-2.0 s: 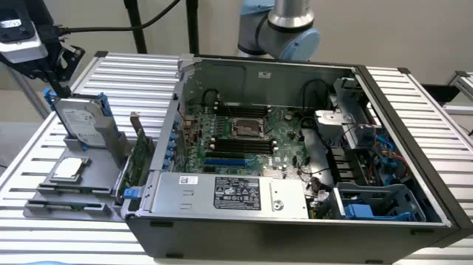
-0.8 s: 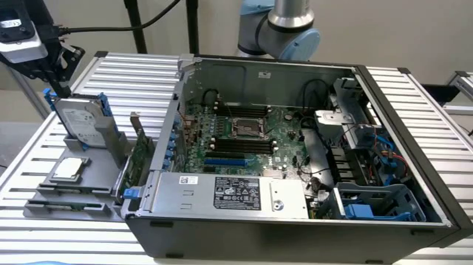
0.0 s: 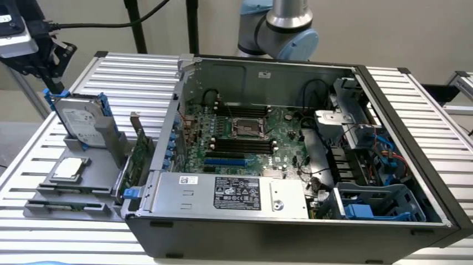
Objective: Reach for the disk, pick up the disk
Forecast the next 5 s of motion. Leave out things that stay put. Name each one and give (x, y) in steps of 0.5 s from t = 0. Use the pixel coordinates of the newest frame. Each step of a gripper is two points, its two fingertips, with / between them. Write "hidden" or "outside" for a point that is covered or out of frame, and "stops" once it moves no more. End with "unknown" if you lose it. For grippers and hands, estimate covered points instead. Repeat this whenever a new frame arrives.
gripper: (62, 94)/(61, 94) (58, 87)/(58, 87) stops

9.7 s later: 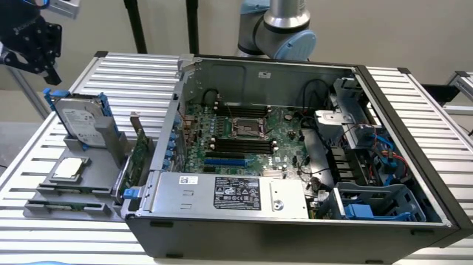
gripper: (57, 85)/(57, 85) (57, 85)/(57, 85) (57, 86)/(57, 86) (60, 86)/(60, 86) (62, 83)/(58, 89) (64, 80)/(55, 92) (66, 81)/(55, 96) (68, 85)/(58, 99) (70, 88)/(60, 103) (72, 92)/(62, 106) (73, 95)/(64, 110)

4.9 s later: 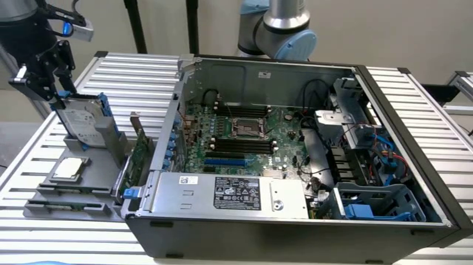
gripper: (73, 94)/(63, 109) (74, 97)/(65, 112) (75, 98)/(65, 113) (75, 98)/(65, 113) (75, 99)/(66, 114) (75, 100)/(66, 114) (74, 102)/(68, 112) (73, 104)/(68, 112) stops

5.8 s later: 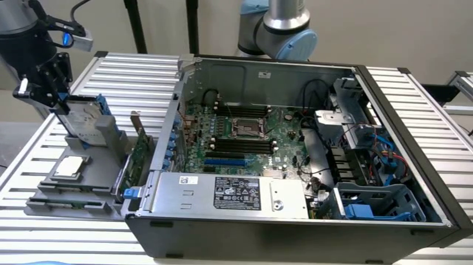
hard disk in blue caddy: (86, 122) (86, 122) (86, 121) (86, 120) (85, 119) (81, 112) (77, 104) (76, 94) (74, 84) (72, 74) (73, 64)
gripper: (71, 107)/(66, 115) (71, 106)/(67, 114) (71, 106)/(67, 114) (71, 106)/(67, 114) (70, 104)/(65, 111) (65, 96)/(60, 104) (60, 87)/(55, 95) (55, 77)/(49, 85) (50, 67)/(44, 75) (50, 56)/(43, 63) (54, 44)/(48, 52)

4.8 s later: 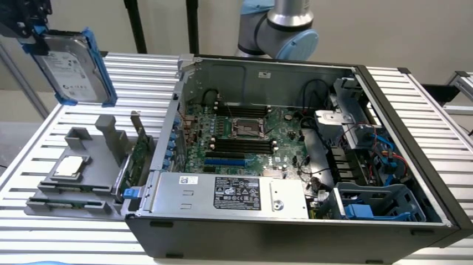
hard disk in blue caddy: (71, 68) (79, 59) (88, 50) (99, 40) (112, 34) (125, 29) (138, 28) (152, 30) (165, 32) (179, 34) (187, 36)
gripper: (52, 49)/(45, 56) (60, 38)/(54, 46) (69, 29)/(64, 36) (79, 18)/(74, 26) (90, 9)/(85, 17) (104, 4)/(99, 12) (118, 3)/(113, 11) (131, 5)/(128, 13) (145, 8)/(142, 16) (160, 11)/(157, 19) (175, 14)/(172, 23)

